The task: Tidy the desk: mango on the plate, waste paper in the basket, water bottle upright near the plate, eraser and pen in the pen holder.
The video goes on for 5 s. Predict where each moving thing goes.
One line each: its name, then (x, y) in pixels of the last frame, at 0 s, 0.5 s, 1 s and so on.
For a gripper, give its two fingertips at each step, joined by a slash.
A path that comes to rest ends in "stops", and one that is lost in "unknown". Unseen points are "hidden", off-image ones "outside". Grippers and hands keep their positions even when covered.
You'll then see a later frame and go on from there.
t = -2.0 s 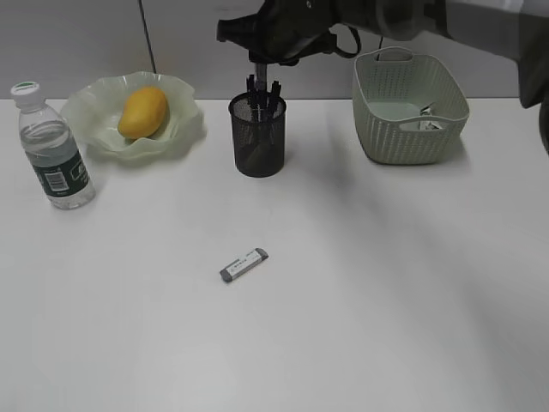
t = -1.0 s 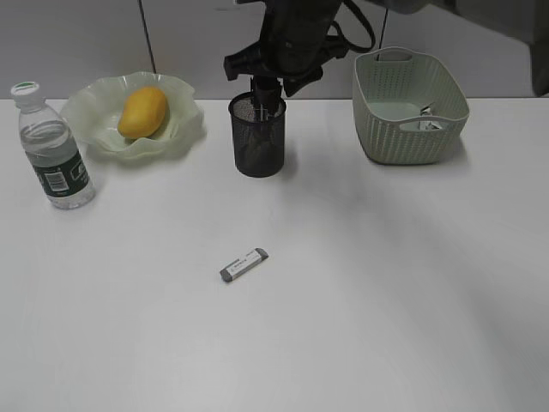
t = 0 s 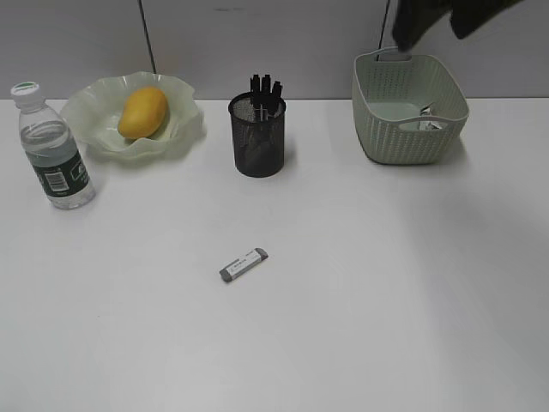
grey and white eraser: (244, 264) (244, 264) (244, 264) (244, 264) (244, 264) (244, 264) (244, 264) (244, 264) (246, 252) (256, 200) (266, 148)
robot's left gripper: outside outside outside outside (85, 105)/(120, 122) (195, 185)/(226, 207) (221, 222)/(249, 248) (238, 230)/(265, 255) (238, 242)/(260, 264) (244, 251)/(258, 265) (267, 206)/(275, 213)
robot's right gripper: (407, 40)/(460, 30) outside outside outside stops

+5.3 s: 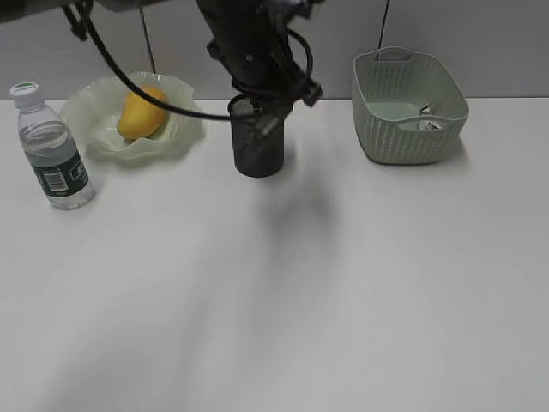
grey and white eraser: (272, 119) (262, 98) (258, 98) hidden hidden hidden hidden hidden hidden hidden hidden
robot's left gripper: (274, 106)/(283, 111) (258, 59)/(268, 61) (247, 79)/(267, 85) (228, 65)/(253, 73) (190, 31)/(230, 40) (122, 21)/(166, 30) outside outside stops

